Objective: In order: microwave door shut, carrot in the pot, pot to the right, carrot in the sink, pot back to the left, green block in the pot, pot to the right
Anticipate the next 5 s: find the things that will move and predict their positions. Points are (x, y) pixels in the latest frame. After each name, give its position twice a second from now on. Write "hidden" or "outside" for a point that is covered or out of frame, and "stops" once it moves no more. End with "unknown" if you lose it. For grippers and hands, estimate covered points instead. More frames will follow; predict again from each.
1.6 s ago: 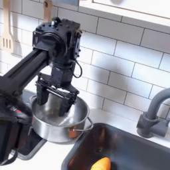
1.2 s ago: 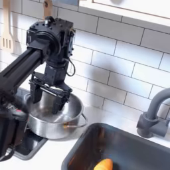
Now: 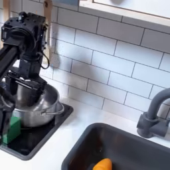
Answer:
steel pot: (32, 104) (24, 102) (16, 100) (8, 98) (6, 98) stops
gripper: (22, 94) (12, 94) (0, 92) outside outside outside outside outside outside outside outside

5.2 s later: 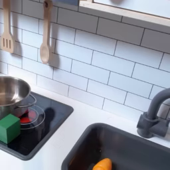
steel pot: (6, 98) (6, 98) (6, 98) (6, 98) (6, 98) (7, 98) (9, 98) (12, 97) stops

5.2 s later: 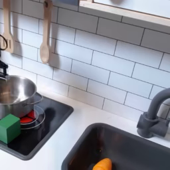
gripper: outside (9, 93) (9, 108) (4, 113) (3, 118) (6, 122) (6, 127) (6, 134) (7, 133) (8, 131) (10, 130)

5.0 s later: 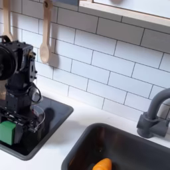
green block: (10, 131) (13, 104) (12, 86) (8, 82) (7, 82) (7, 94) stops
gripper: (10, 130) (15, 103) (16, 86) (9, 81) (9, 80) (8, 81) (7, 84) (7, 82) (9, 86) (15, 90) (23, 80)

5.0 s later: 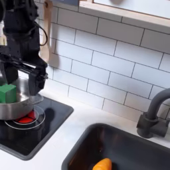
gripper: (23, 80) (28, 67) (39, 58) (54, 43) (62, 27) (68, 16) (74, 4) outside outside outside outside

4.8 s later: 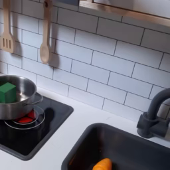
gripper: outside outside outside outside outside outside outside (92, 3) (55, 43) (29, 72) (21, 77)

